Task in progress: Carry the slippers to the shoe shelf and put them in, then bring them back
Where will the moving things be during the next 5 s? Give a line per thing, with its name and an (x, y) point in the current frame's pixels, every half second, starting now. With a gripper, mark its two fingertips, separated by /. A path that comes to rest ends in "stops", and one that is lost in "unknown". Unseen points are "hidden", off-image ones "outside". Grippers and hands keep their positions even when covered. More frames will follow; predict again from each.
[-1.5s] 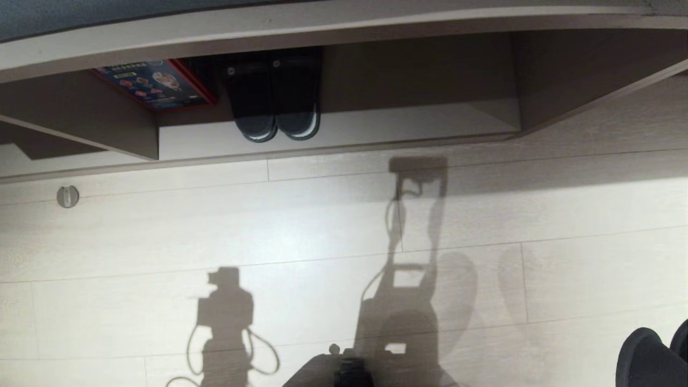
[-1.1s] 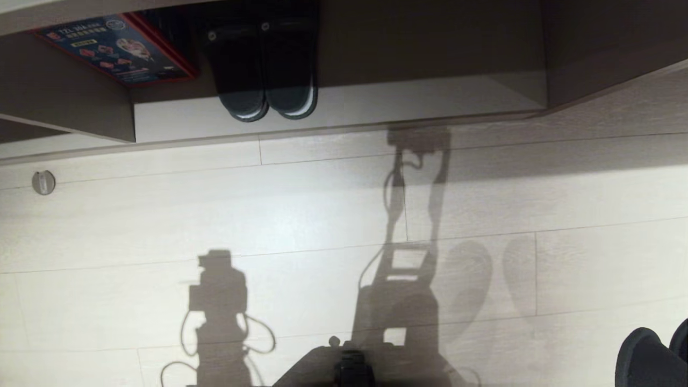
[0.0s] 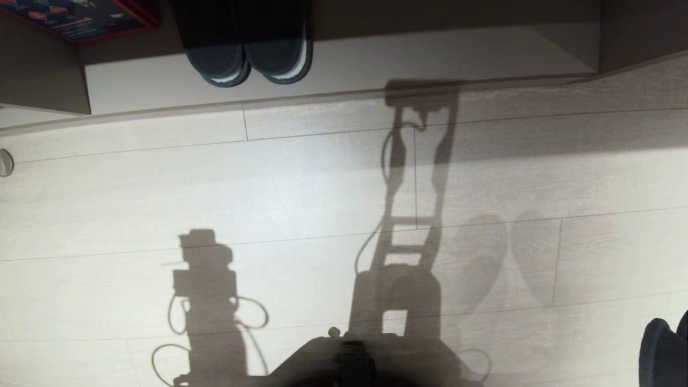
pair of dark slippers: (672, 363) (663, 286) (613, 145) (577, 82) (540, 43) (519, 35) (506, 33) stops
robot's right gripper: outside (685, 277)/(687, 276) (586, 107)/(588, 106) (554, 29)/(557, 28) outside outside outside (482, 7)/outside (489, 16)/(547, 1) (495, 37)/(557, 19) (508, 65)/(550, 48)

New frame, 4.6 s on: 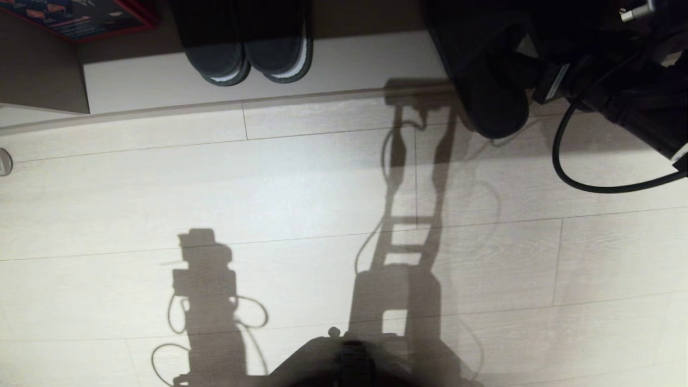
pair of dark slippers: (511, 38) (506, 38) (501, 38) (501, 37) (515, 35) (527, 35) (531, 36) stops
robot's right gripper: (499, 45)/(563, 24) (498, 70)/(533, 56) (445, 41)/(447, 40) (437, 25)/(439, 24) (462, 11)/(464, 10) outside outside (493, 71)/(495, 70) (679, 154)/(681, 154) outside outside

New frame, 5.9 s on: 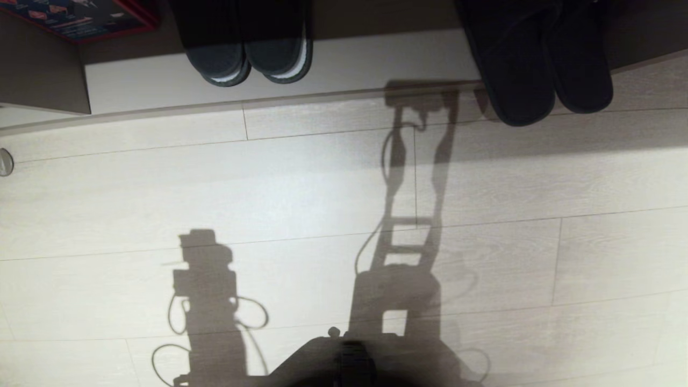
pair of dark slippers: (535, 38) (535, 38) (535, 38) (535, 38) (535, 38) (535, 38) (535, 38) (538, 31) (536, 27) (539, 37) (583, 63)
robot's right gripper: outside (687, 201)/outside (601, 59)/(604, 59) (542, 45)/(570, 39) (542, 27)/(601, 12) (531, 26)/(599, 15) (528, 4)/(596, 0) outside outside outside (569, 34)/(572, 34)

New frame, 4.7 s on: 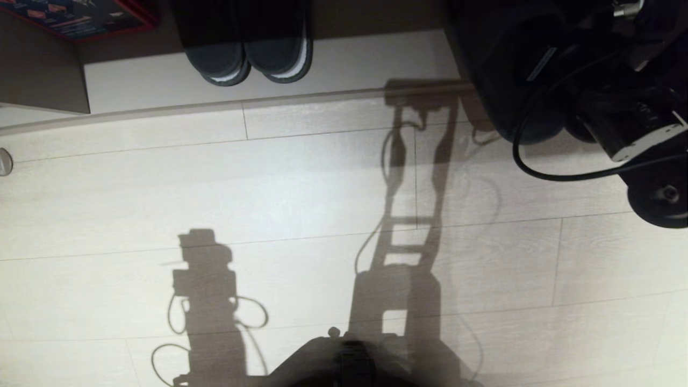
pair of dark slippers: (543, 43) (603, 73) (641, 173) (658, 271) (647, 345) (643, 360) stops
robot's right gripper: (536, 13)/(539, 12) (596, 41)/(599, 41) (682, 164)/(684, 163) outside outside outside stops

